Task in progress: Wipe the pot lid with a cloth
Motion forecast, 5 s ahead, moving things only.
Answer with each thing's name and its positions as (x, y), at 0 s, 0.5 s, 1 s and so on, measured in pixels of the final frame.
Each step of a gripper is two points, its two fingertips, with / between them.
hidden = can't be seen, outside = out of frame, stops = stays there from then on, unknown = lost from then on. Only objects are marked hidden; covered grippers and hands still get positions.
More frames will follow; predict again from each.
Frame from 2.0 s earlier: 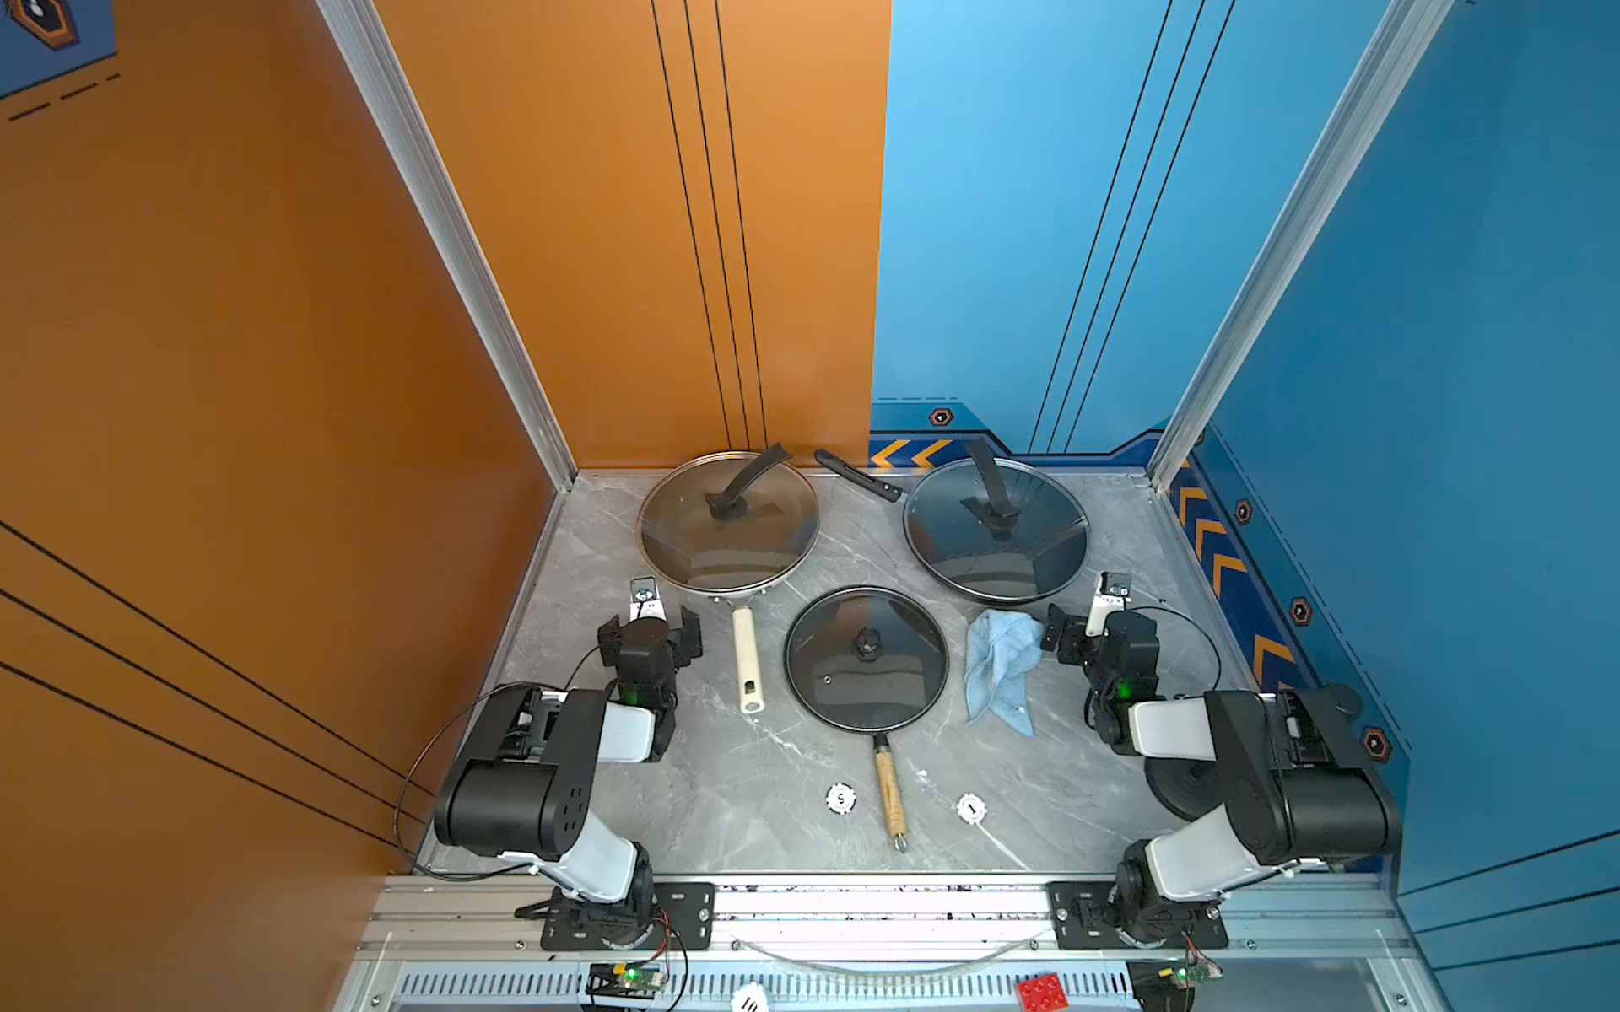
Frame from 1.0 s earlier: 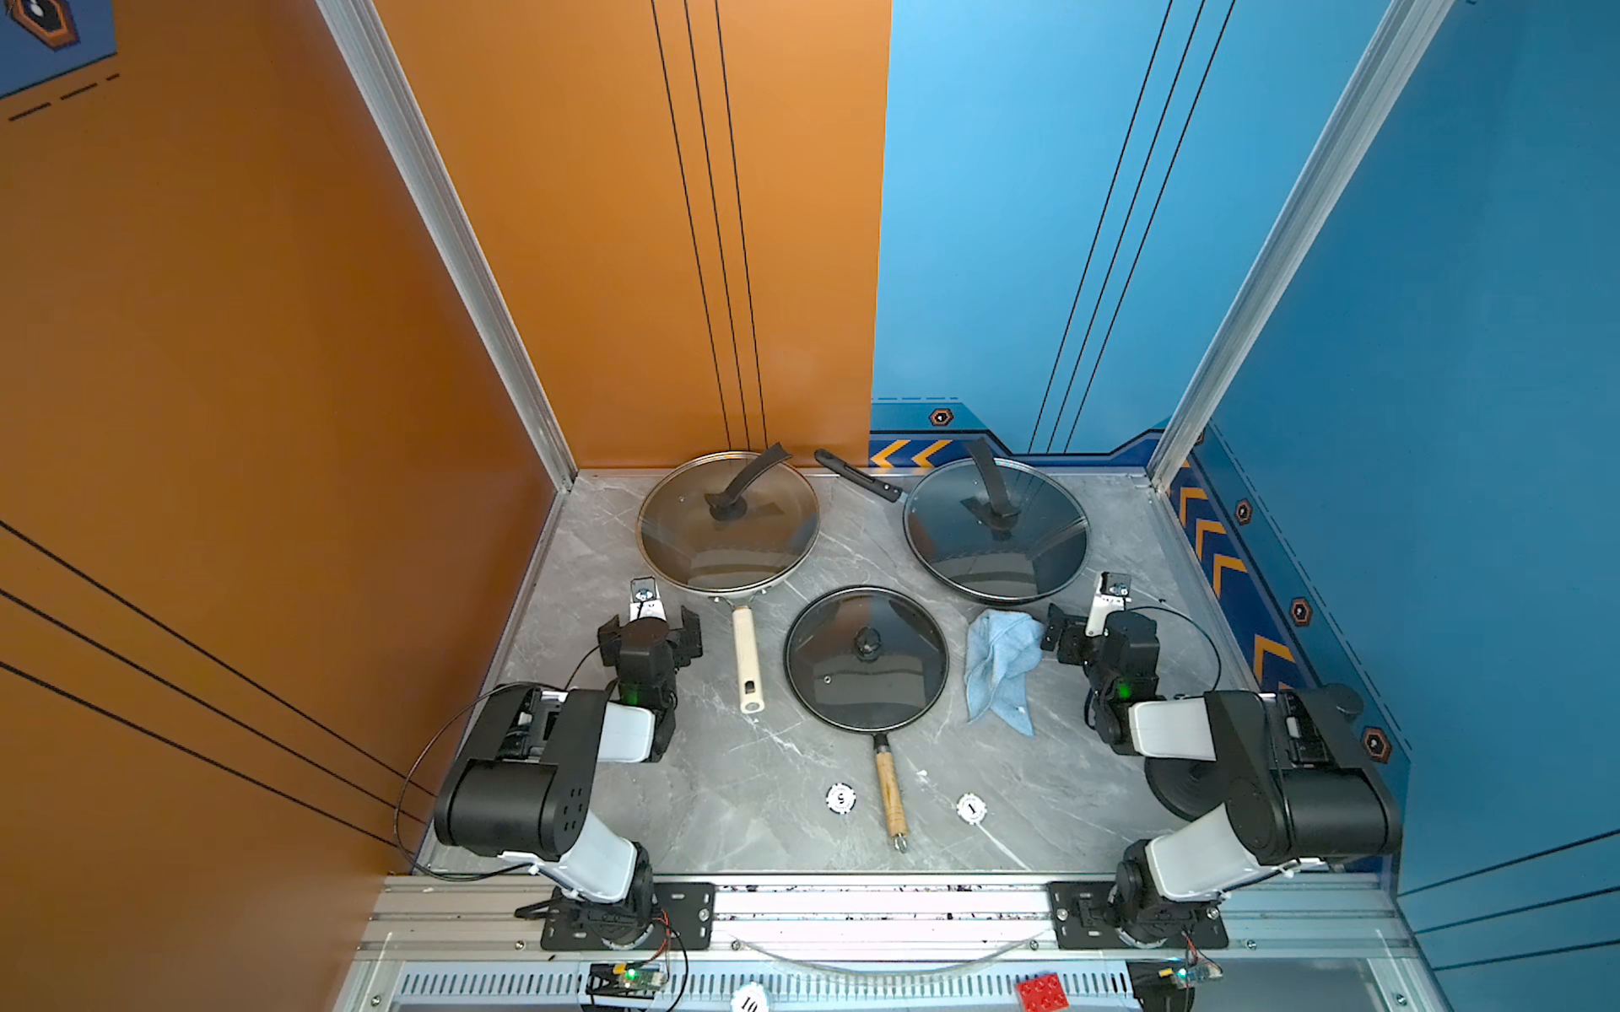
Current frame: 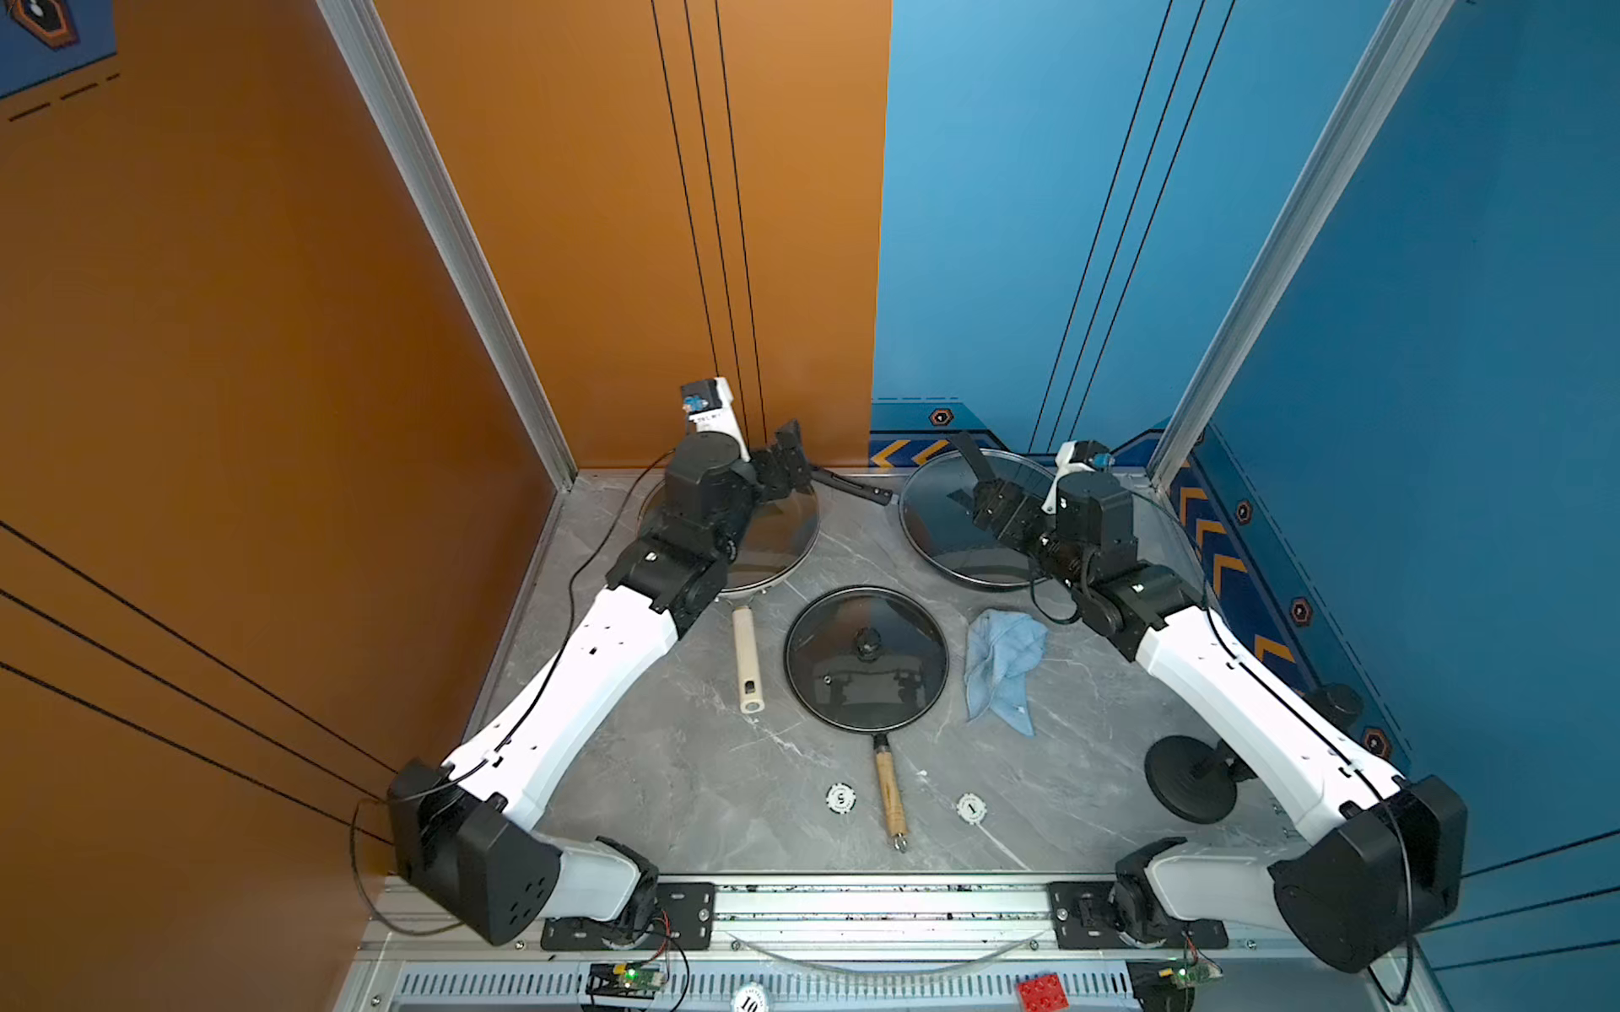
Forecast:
large glass lid with black handle: (729, 519) (729, 519) (729, 519) (729, 519) (728, 518) (721, 510) (722, 485) (774, 491) (834, 509) (930, 499) (965, 457)
light blue cloth: (1002, 665) (1002, 665) (1002, 665) (1002, 665) (1002, 665) (1002, 666) (1000, 670) (1001, 680) (1001, 655) (1008, 520) (963, 480)
robot's left gripper: (726, 440)/(794, 426) (779, 484)/(827, 459) (695, 481)/(747, 478) (717, 482)/(761, 489) (721, 493)/(747, 501) (719, 493)/(734, 496) (706, 436)/(724, 433) (752, 445)/(769, 438) (802, 486)/(815, 475) (920, 489)/(923, 474) (987, 464)/(982, 448)
robot's right gripper: (979, 488)/(1034, 515) (1008, 471)/(1048, 512) (1017, 471)/(1071, 507) (985, 492)/(1046, 521) (995, 504)/(1057, 536) (1002, 539)/(1064, 571) (999, 607)/(1056, 630) (982, 634)/(1029, 649) (986, 624)/(993, 626) (1022, 466)/(1026, 467) (950, 406)/(953, 407)

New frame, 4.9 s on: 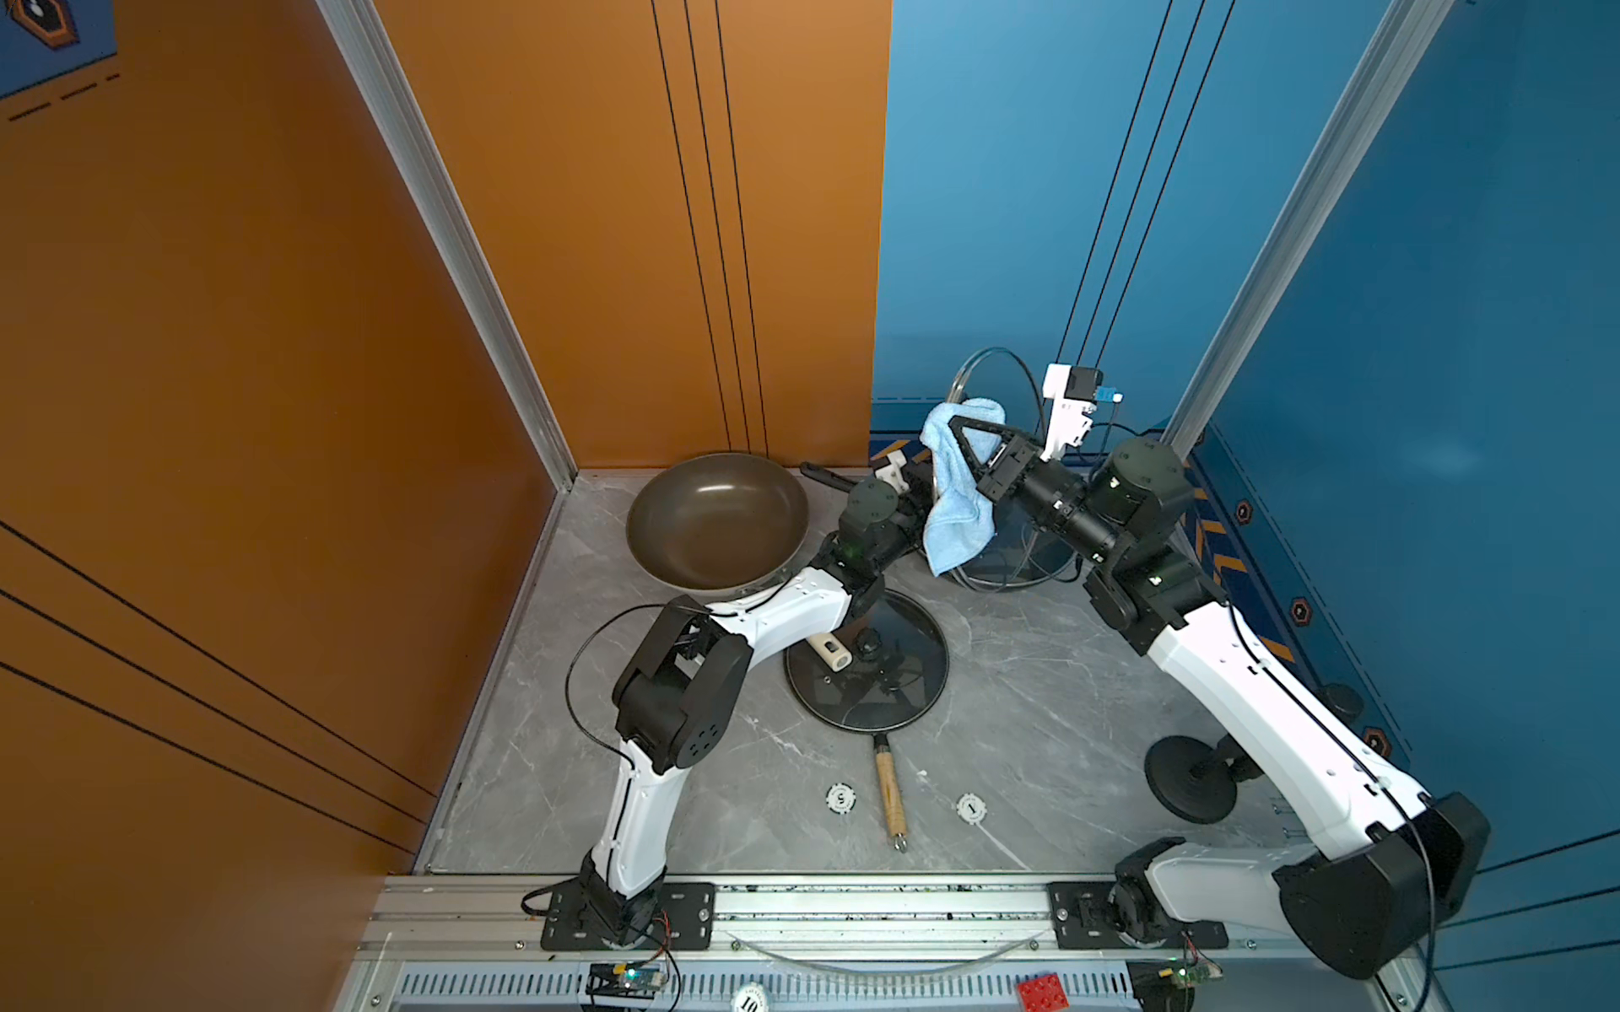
large glass lid with black handle: (964, 463) (969, 433) (926, 407) (921, 412) (904, 416) (900, 424) (898, 439) (881, 439) (891, 441) (894, 429) (881, 402)
light blue cloth: (959, 486) (980, 455) (947, 496) (926, 516) (944, 472) (915, 417) (919, 445) (904, 493) (897, 468) (913, 485) (931, 552)
robot's left gripper: (983, 467)/(980, 451) (965, 429)/(958, 414) (927, 404)/(919, 389) (921, 408)/(913, 393) (903, 418)/(896, 403) (906, 423)/(899, 408) (892, 438)/(887, 422) (869, 439)/(865, 423) (883, 436)/(880, 422) (882, 426)/(880, 411) (872, 397)/(867, 382)
robot's right gripper: (954, 423)/(957, 424) (980, 400)/(984, 402) (939, 449)/(943, 451) (915, 461)/(919, 463) (963, 460)/(967, 462) (896, 335)/(900, 336) (917, 367)/(921, 369) (898, 468)/(902, 471) (879, 359)/(881, 360) (870, 484)/(874, 484) (914, 506)/(918, 508)

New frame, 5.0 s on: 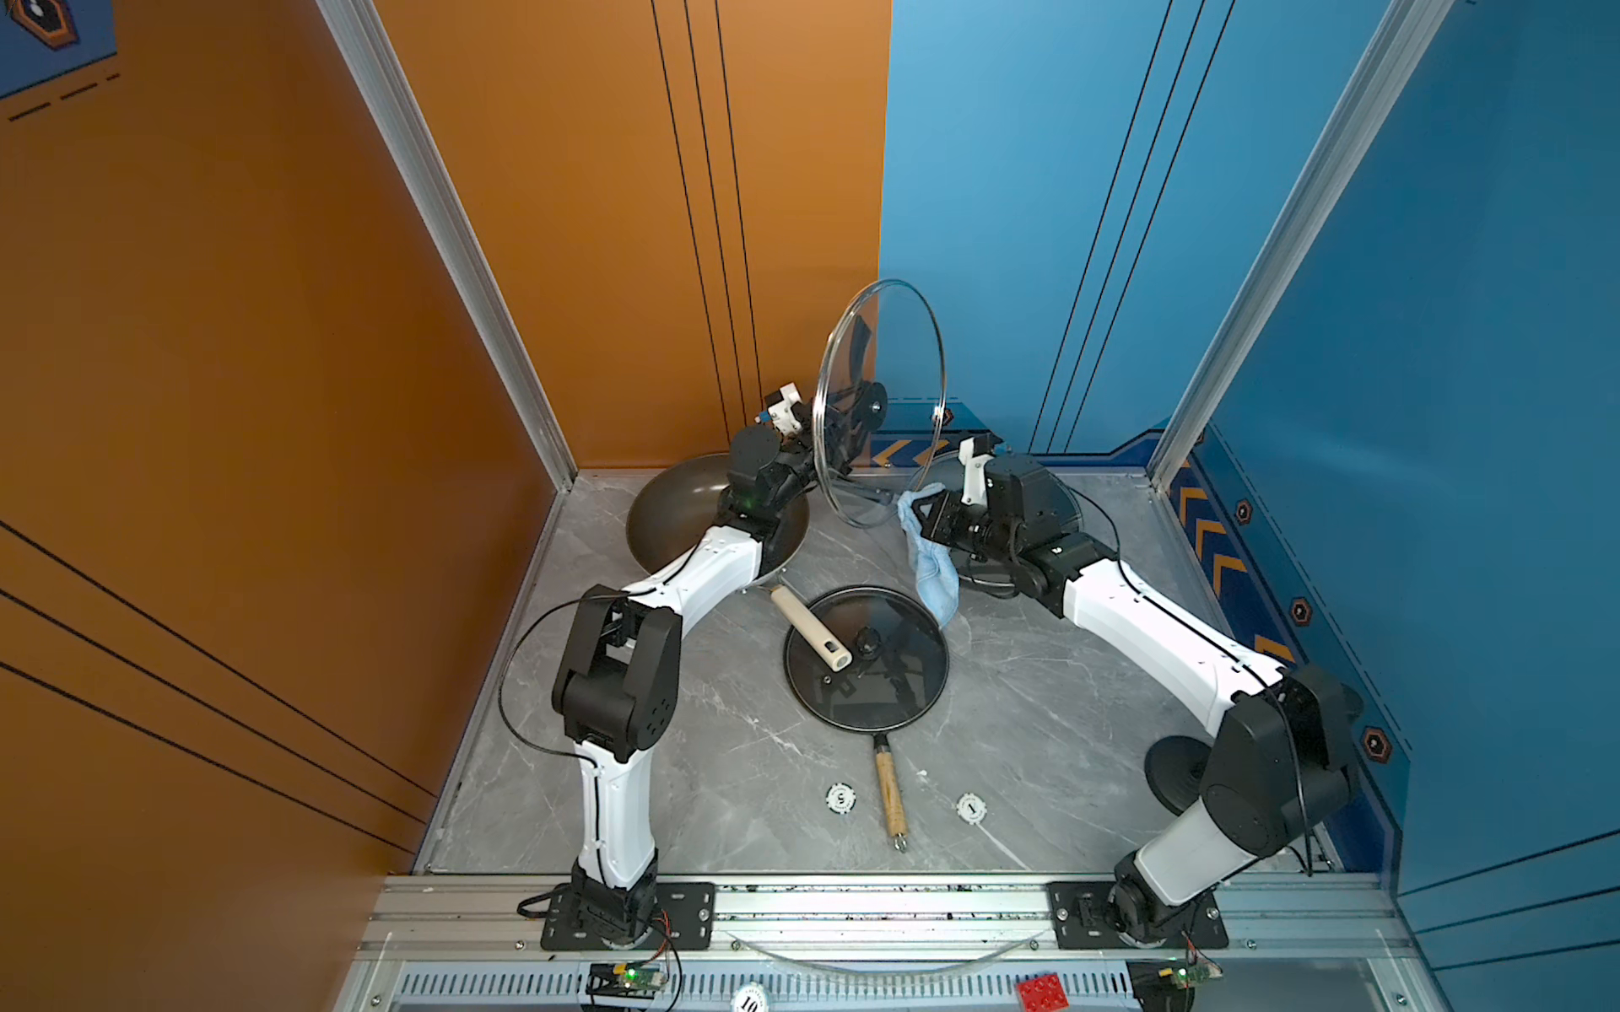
large glass lid with black handle: (881, 402) (845, 468) (787, 554) (756, 559) (789, 586) (802, 607) (796, 575) (788, 545) (793, 542) (809, 547) (827, 541)
light blue cloth: (931, 552) (1007, 468) (964, 536) (873, 606) (898, 553) (930, 554) (900, 560) (869, 562) (878, 575) (891, 585) (885, 590)
robot's left gripper: (872, 397)/(867, 382) (829, 436)/(838, 426) (761, 510)/(782, 513) (761, 517)/(783, 524) (810, 549)/(831, 562) (806, 557)/(827, 570) (801, 526)/(823, 536) (783, 496)/(805, 501) (776, 502)/(798, 506) (794, 511)/(816, 514) (826, 525)/(848, 527)
robot's right gripper: (914, 506)/(919, 508) (1002, 411)/(1007, 414) (946, 481)/(952, 481) (816, 574)/(822, 573) (861, 495)/(867, 496) (884, 498)/(890, 498) (897, 492)/(903, 493) (828, 561)/(835, 560) (841, 590)/(847, 589) (859, 603)/(865, 602) (825, 630)/(831, 627)

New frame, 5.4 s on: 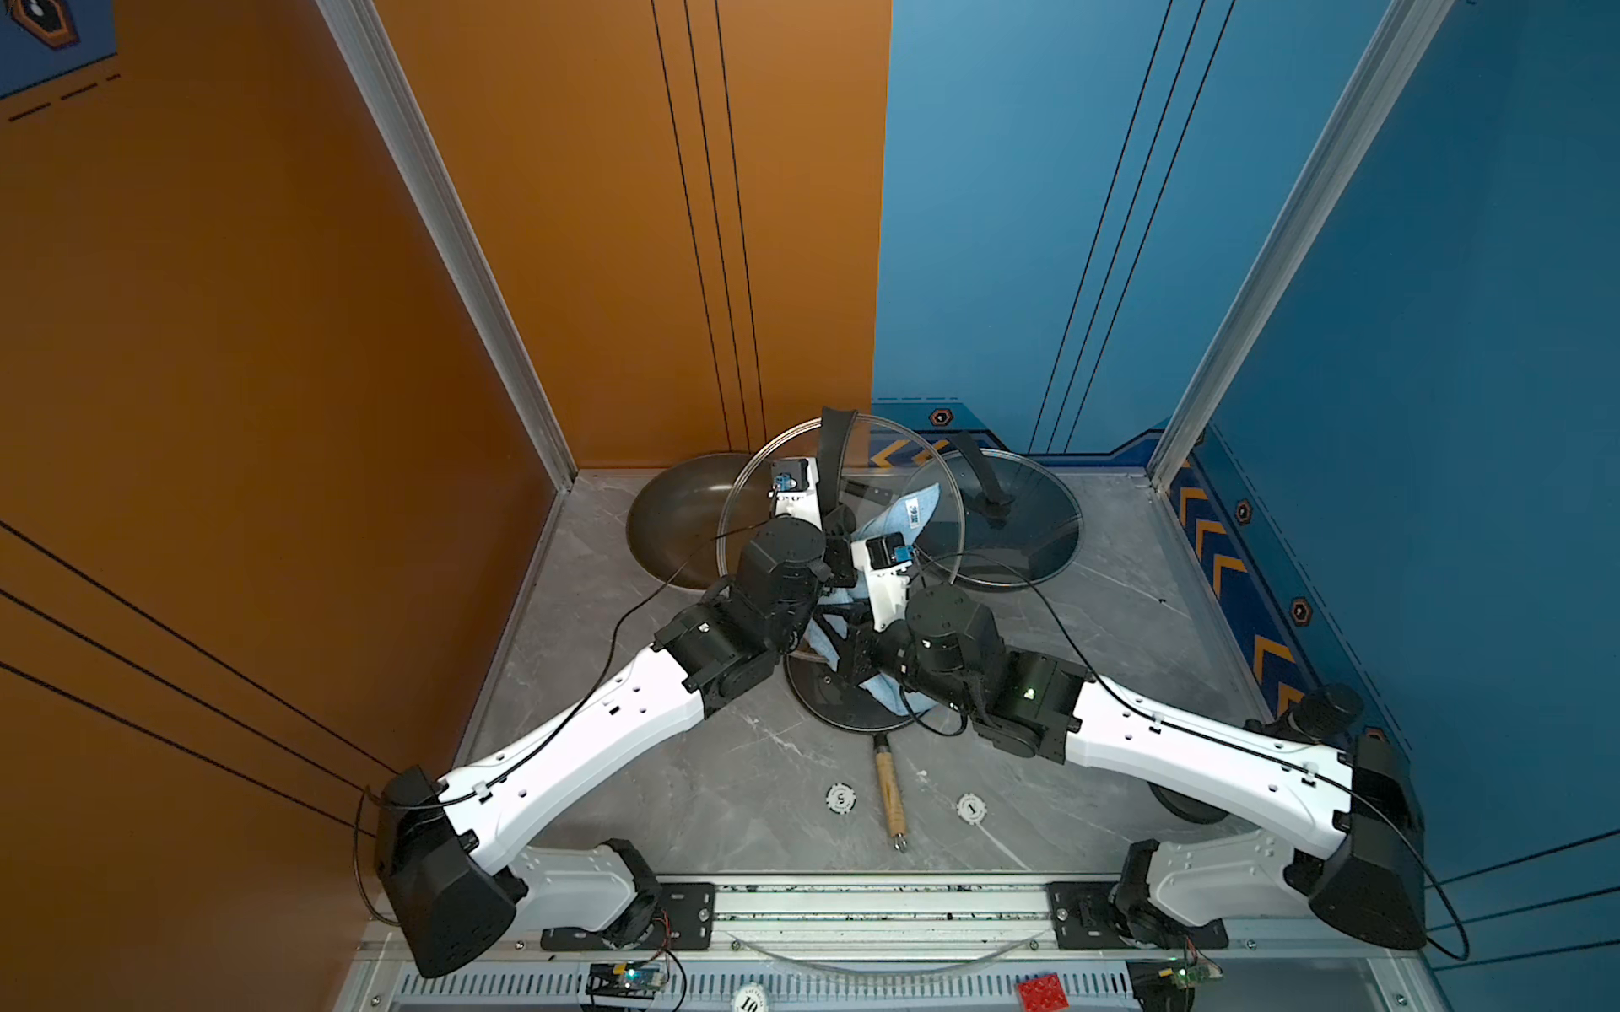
large glass lid with black handle: (840, 531) (814, 529) (787, 526) (828, 606) (868, 686) (877, 681) (873, 657) (826, 600) (764, 532) (722, 512) (720, 506)
light blue cloth: (876, 595) (900, 569) (924, 544) (890, 519) (856, 493) (824, 565) (837, 558) (901, 544) (990, 523) (1046, 492) (1091, 515)
robot's left gripper: (823, 510)/(846, 510) (803, 492)/(826, 491) (775, 499)/(798, 502) (845, 574)/(863, 591) (878, 646)/(887, 670) (889, 644)/(898, 668) (886, 626)/(896, 648) (838, 564)/(853, 582) (763, 488)/(783, 498) (706, 479)/(725, 479) (714, 468)/(731, 468)
robot's right gripper: (817, 610)/(822, 608) (866, 561)/(871, 560) (908, 511)/(914, 512) (955, 392)/(961, 393) (824, 462)/(828, 463) (747, 572)/(749, 572) (790, 577)/(794, 577) (888, 507)/(893, 507) (980, 470)/(985, 472) (1051, 428)/(1055, 431) (1113, 461)/(1117, 465)

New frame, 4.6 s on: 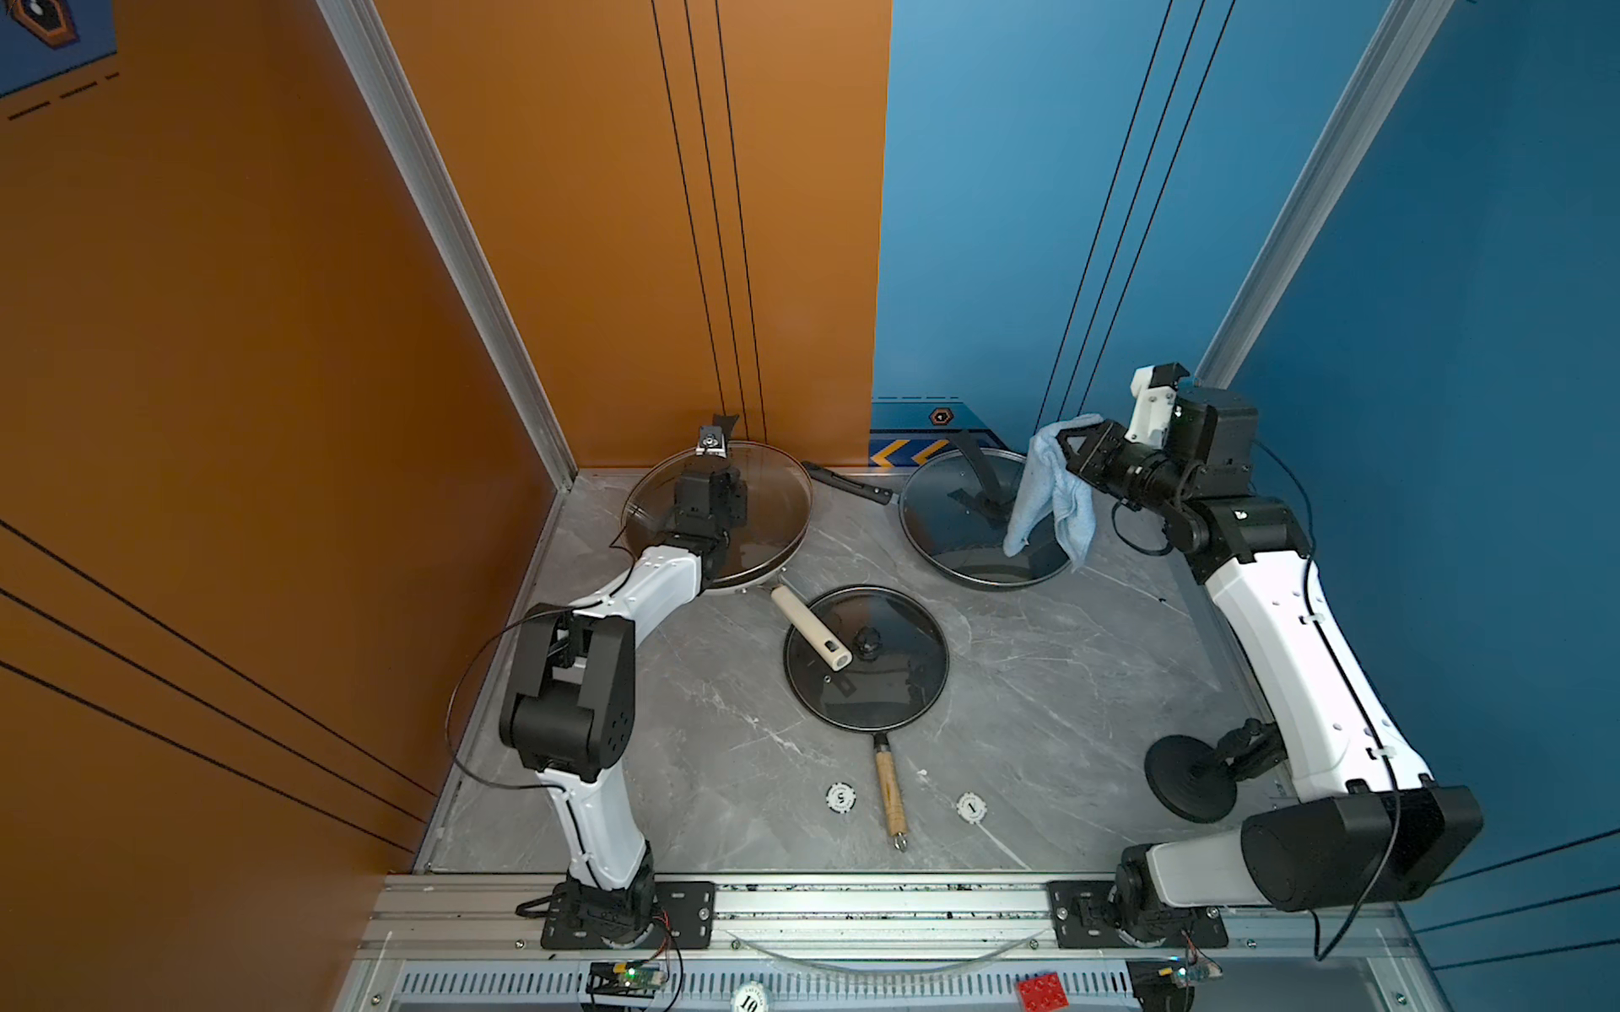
light blue cloth: (1053, 491) (1097, 518) (1102, 530) (1105, 527) (1116, 530) (1117, 535) (1124, 538) (1119, 542) (1106, 551) stops
robot's left gripper: (706, 479)/(725, 479) (712, 467)/(729, 467) (698, 493)/(714, 491) (704, 485)/(720, 483) (708, 489)/(725, 488) (710, 492)/(726, 491) (704, 495)/(728, 492) (722, 456)/(784, 449) (848, 531)/(909, 533) (794, 588)/(851, 574) (760, 581)/(820, 574)
robot's right gripper: (1059, 436)/(1063, 439) (1117, 462)/(1122, 466) (1120, 472)/(1125, 475) (1117, 470)/(1122, 474) (1136, 474)/(1141, 477) (1136, 483)/(1141, 487) (1147, 482)/(1152, 486) (1133, 486)/(1138, 489) (1106, 494)/(1111, 497) stops

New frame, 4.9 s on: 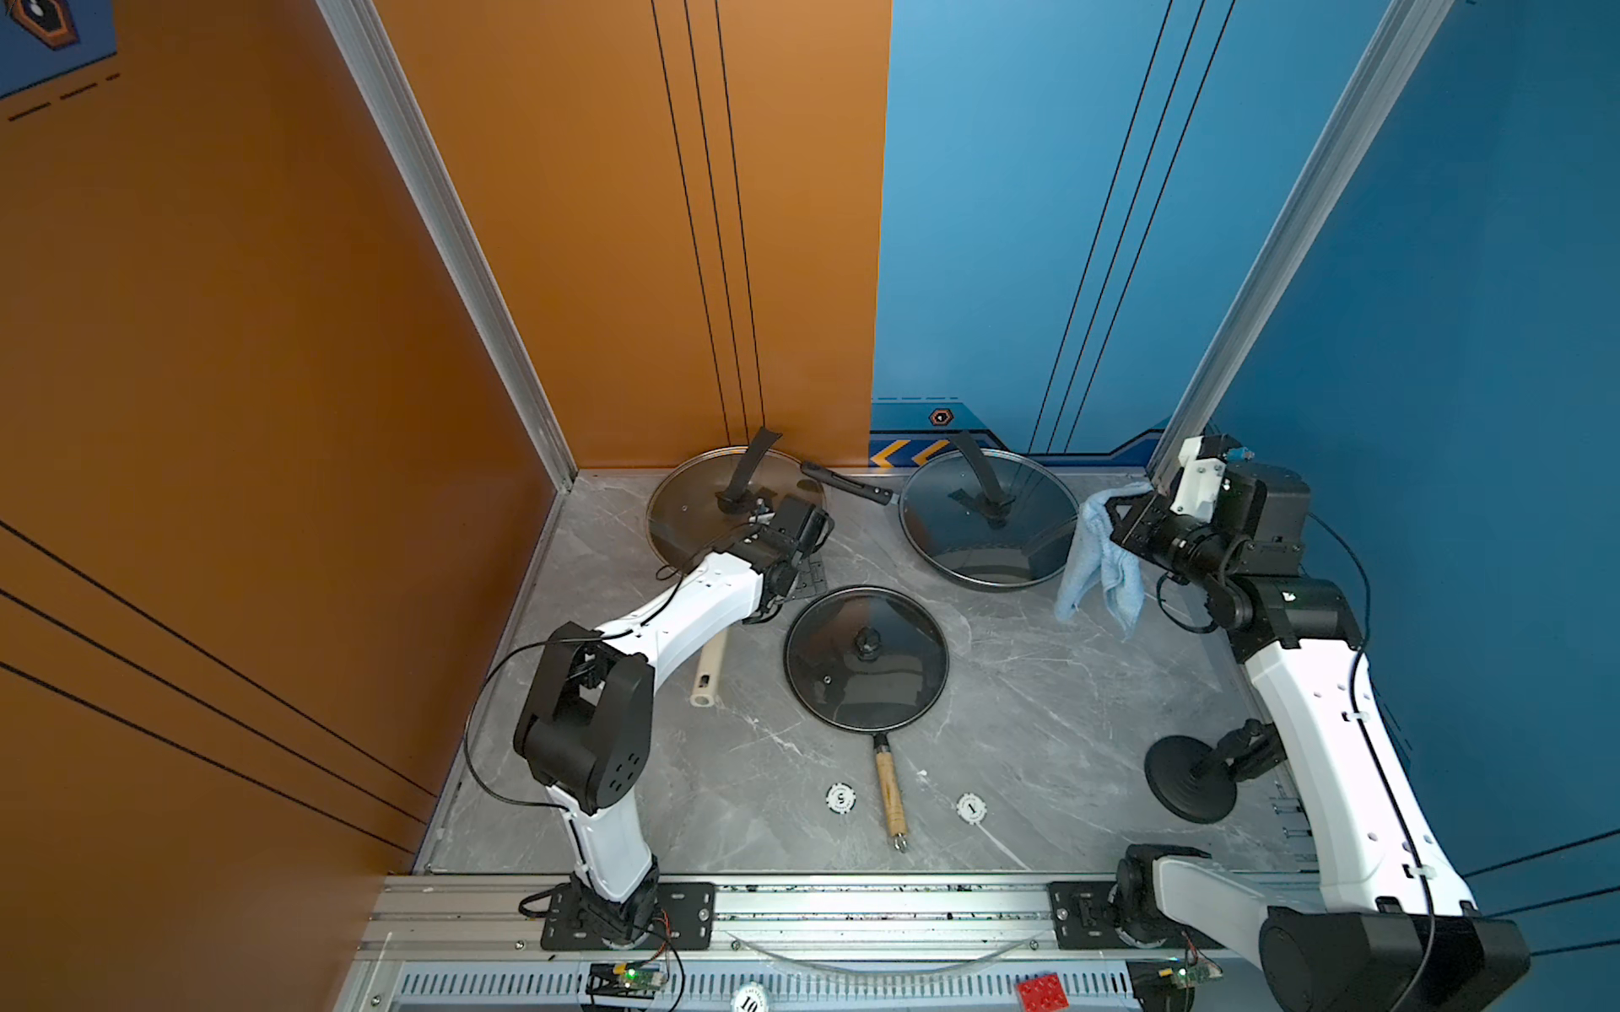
light blue cloth: (1104, 557) (1107, 560) (1109, 562) (1109, 563) (1097, 561) (1041, 548) (936, 508) (902, 455) (901, 430) (884, 475) (892, 450)
small glass lid with knob: (866, 655) (866, 655) (866, 655) (866, 655) (869, 648) (856, 573) (861, 482) (870, 450) (878, 438) (874, 432) (874, 416)
robot's left gripper: (748, 588)/(807, 577) (836, 609)/(896, 616) (845, 640)/(902, 652) (857, 643)/(889, 648) (860, 637)/(882, 640) (848, 541)/(870, 537) (842, 469)/(852, 456) (843, 444)/(845, 429) (860, 435)/(860, 420) (849, 426)/(849, 411) (854, 413)/(853, 399)
robot's right gripper: (1109, 504)/(1114, 507) (1113, 511)/(1118, 514) (1115, 513)/(1119, 516) (1115, 514)/(1120, 516) (1108, 514)/(1112, 517) (1056, 501)/(1060, 503) (892, 481)/(894, 482) (894, 399)/(893, 400) (903, 352)/(902, 352) (870, 418)/(870, 420) (900, 384)/(900, 385)

